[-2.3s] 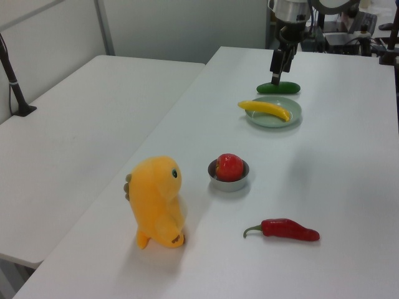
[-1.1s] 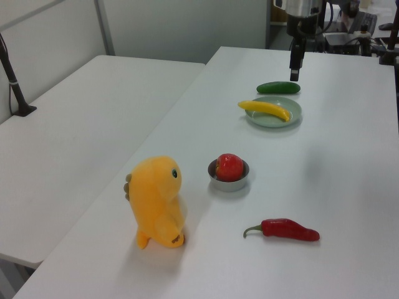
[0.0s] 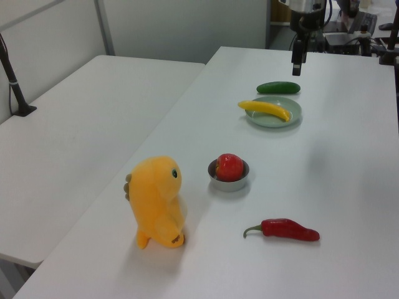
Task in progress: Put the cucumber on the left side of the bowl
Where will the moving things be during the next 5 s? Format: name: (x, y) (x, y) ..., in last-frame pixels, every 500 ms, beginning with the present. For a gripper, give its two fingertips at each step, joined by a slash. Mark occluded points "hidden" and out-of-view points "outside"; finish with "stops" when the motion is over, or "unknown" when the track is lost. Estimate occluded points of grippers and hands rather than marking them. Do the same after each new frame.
green cucumber: (279, 88) (279, 88) (279, 88) (279, 88) (279, 88) (279, 88) (278, 87) (277, 85) (268, 72) (254, 74) (241, 101)
gripper: (301, 63)/(296, 75) (307, 51)/(302, 62) (311, 55)/(307, 67) (307, 63)/(303, 76) (296, 70)/(293, 84) (291, 77)/(288, 91) (288, 84)/(287, 94) (289, 85)/(288, 93) (279, 73)/(277, 80) (265, 74)/(261, 80) (256, 106)/(250, 111)

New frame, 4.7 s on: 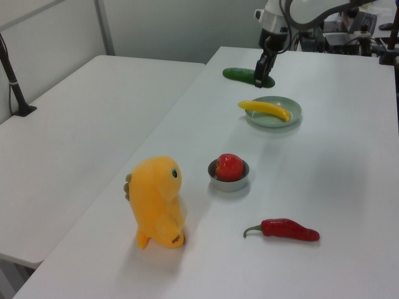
green cucumber: (249, 77) (241, 114) (239, 147) (229, 172) (225, 185) (225, 188) (227, 197) stops
gripper: (262, 82)/(258, 88) (256, 120)/(249, 125) (256, 157)/(250, 164) (243, 179)/(237, 186) (240, 192)/(235, 200) (241, 193)/(235, 201) (243, 185)/(233, 201) (250, 171)/(240, 187) (272, 121)/(262, 136) (283, 72)/(273, 85) (292, 54)/(281, 66)

